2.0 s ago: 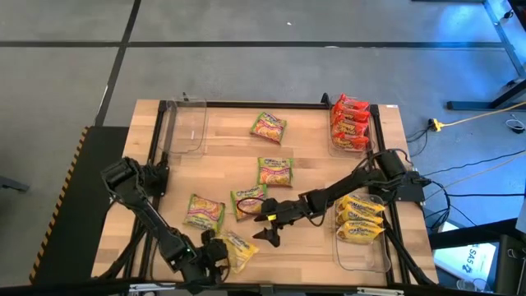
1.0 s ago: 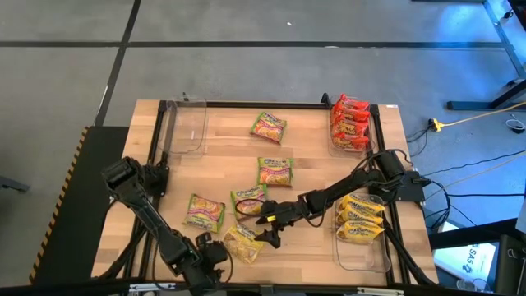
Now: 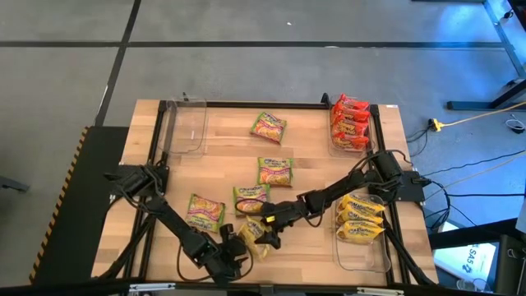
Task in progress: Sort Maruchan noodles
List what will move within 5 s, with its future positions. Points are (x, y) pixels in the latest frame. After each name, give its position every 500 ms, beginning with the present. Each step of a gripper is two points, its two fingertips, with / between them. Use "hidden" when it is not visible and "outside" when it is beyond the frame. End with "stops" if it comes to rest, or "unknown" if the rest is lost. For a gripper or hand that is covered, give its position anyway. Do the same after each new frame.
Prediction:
yellow noodle packet: (254, 238) (256, 237) (257, 236) (266, 236) (304, 236) (341, 235) (357, 238) (356, 243) (356, 247) stops
robot's left gripper: (244, 243)/(246, 256) (247, 240)/(249, 253) (246, 242)/(248, 255) (242, 248)/(242, 262) (246, 245)/(247, 259) (250, 240)/(252, 254) (253, 237)/(254, 251) (255, 233)/(257, 247) (256, 232)/(257, 246) (249, 209)/(254, 221) (242, 184)/(248, 195)
robot's right gripper: (254, 243)/(256, 229) (253, 241)/(255, 229) (254, 237)/(254, 232) (259, 240)/(258, 235) (291, 244)/(290, 238) (343, 242)/(341, 236) (359, 247)/(359, 241) (353, 241)/(353, 235) (361, 251)/(360, 238) (332, 225)/(333, 211) (297, 207)/(298, 194)

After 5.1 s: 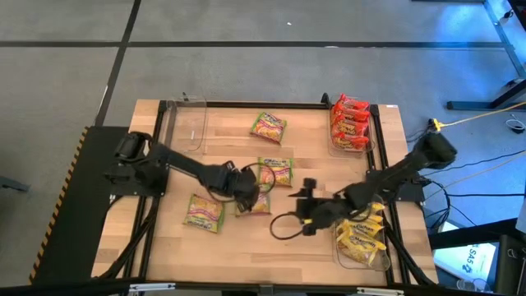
green and pink noodle packet: (251, 200) (251, 200) (251, 200) (251, 200) (251, 200) (251, 201) (253, 205) (255, 205) (255, 199) (250, 189) (233, 171)
robot's left gripper: (241, 181)/(247, 192) (247, 176)/(250, 187) (257, 171)/(260, 182) (255, 173)/(258, 184) (249, 180)/(252, 189) (247, 186)/(251, 193) (251, 202)/(253, 205) (254, 201)/(254, 203) (255, 192)/(255, 193) (251, 188)/(251, 188) (228, 162)/(228, 162)
robot's right gripper: (290, 211)/(290, 198) (269, 214)/(269, 202) (270, 216)/(270, 204) (269, 215)/(269, 202) (269, 215)/(269, 203) (269, 215)/(269, 203) (269, 215)/(268, 202) (273, 210)/(273, 198) (282, 206)/(282, 193) (282, 211)/(281, 199) (278, 199)/(279, 187)

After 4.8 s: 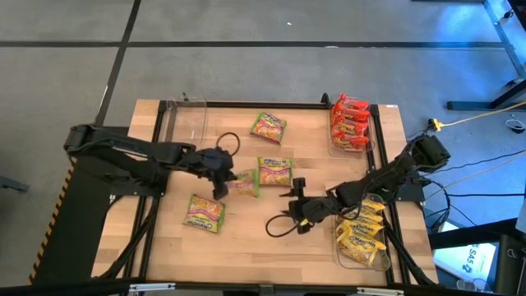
green and pink noodle packet: (242, 183) (221, 154) (201, 126) (188, 109) stops
robot's left gripper: (238, 179)/(238, 179) (217, 130)/(217, 130) (195, 103)/(195, 103) (191, 104)/(191, 104) (190, 109)/(190, 109) (188, 104)/(190, 108) (198, 101)/(202, 106) (224, 143)/(225, 149) (207, 188)/(210, 192) (192, 208)/(196, 212) (219, 228)/(221, 233)
robot's right gripper: (281, 210)/(280, 198) (277, 193)/(277, 181) (275, 185)/(276, 173) (274, 185)/(275, 173) (274, 185)/(274, 173) (274, 188)/(274, 176) (273, 188)/(274, 176) (273, 189)/(273, 177) (275, 197)/(275, 186) stops

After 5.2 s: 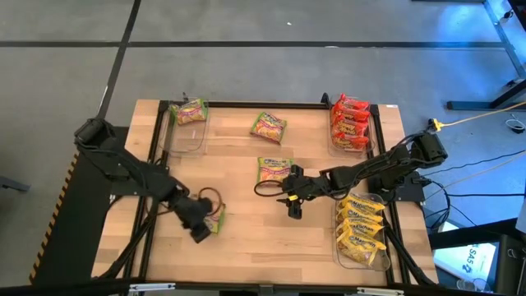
green and pink noodle packet: (205, 213) (208, 213) (211, 214) (218, 214) (222, 212) (222, 211) (226, 212) (235, 210) (240, 208) stops
robot's left gripper: (202, 234)/(205, 238) (179, 217)/(181, 223) (193, 226)/(195, 232) (221, 233)/(221, 240) (227, 225)/(227, 232) (201, 207)/(203, 214) (211, 215)/(212, 222) (227, 222)/(227, 229) (232, 221)/(232, 228) stops
robot's right gripper: (277, 200)/(278, 188) (276, 199)/(277, 188) (276, 199)/(277, 188) (276, 199)/(277, 188) (276, 199)/(277, 187) (269, 208)/(269, 195) (262, 210)/(262, 194) (262, 207)/(262, 191) (250, 196)/(254, 184) (246, 200)/(250, 187) (247, 206)/(249, 193)

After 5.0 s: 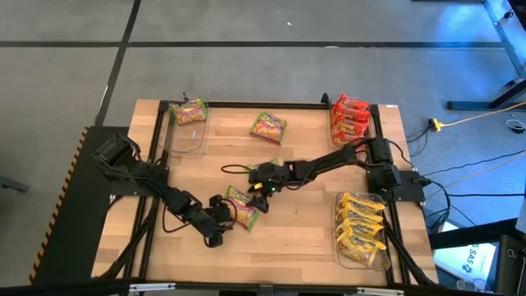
green and pink noodle packet: (239, 208) (239, 208) (241, 208) (241, 210) (240, 212) (240, 212) (240, 211) (241, 209) (246, 208) (255, 212) (256, 210)
robot's left gripper: (232, 220)/(232, 227) (232, 221)/(233, 228) (229, 224)/(230, 231) (230, 219)/(231, 226) (229, 221)/(230, 228) (230, 219)/(231, 226) (231, 218)/(232, 225) (231, 215)/(233, 225) (230, 214)/(232, 225) (234, 205)/(235, 217) (250, 194)/(250, 207)
robot's right gripper: (246, 206)/(249, 194) (244, 208)/(245, 196) (245, 201)/(248, 189) (245, 205)/(247, 192) (244, 204)/(246, 191) (244, 213)/(246, 201) (242, 213)/(242, 205) (241, 210)/(241, 204) (247, 206)/(247, 201) (259, 214)/(258, 208) (259, 213)/(257, 207)

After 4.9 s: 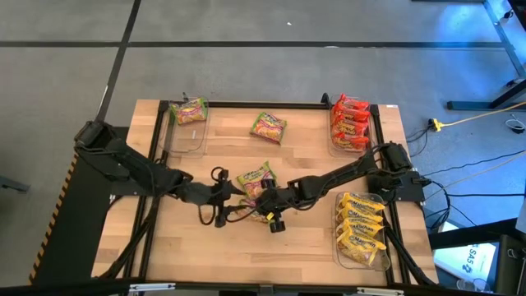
green and pink noodle packet: (256, 210) (256, 210) (257, 209) (257, 207) (257, 204) (256, 200) (256, 199) (254, 196) (229, 176) (201, 130) (192, 117)
robot's left gripper: (246, 195)/(246, 208) (259, 198)/(258, 210) (254, 201)/(254, 213) (254, 201)/(253, 214) (253, 199)/(253, 211) (246, 197)/(246, 209) (247, 199)/(247, 206) (243, 198)/(242, 204) (223, 177)/(223, 182) (190, 131)/(193, 136) (184, 117)/(186, 121)
robot's right gripper: (259, 213)/(257, 207) (259, 213)/(257, 207) (258, 213)/(257, 207) (258, 213)/(257, 207) (257, 210)/(256, 204) (253, 208)/(252, 201) (252, 205)/(251, 198) (260, 215)/(258, 201) (271, 228)/(268, 213) (283, 222)/(281, 208) (283, 222)/(281, 208)

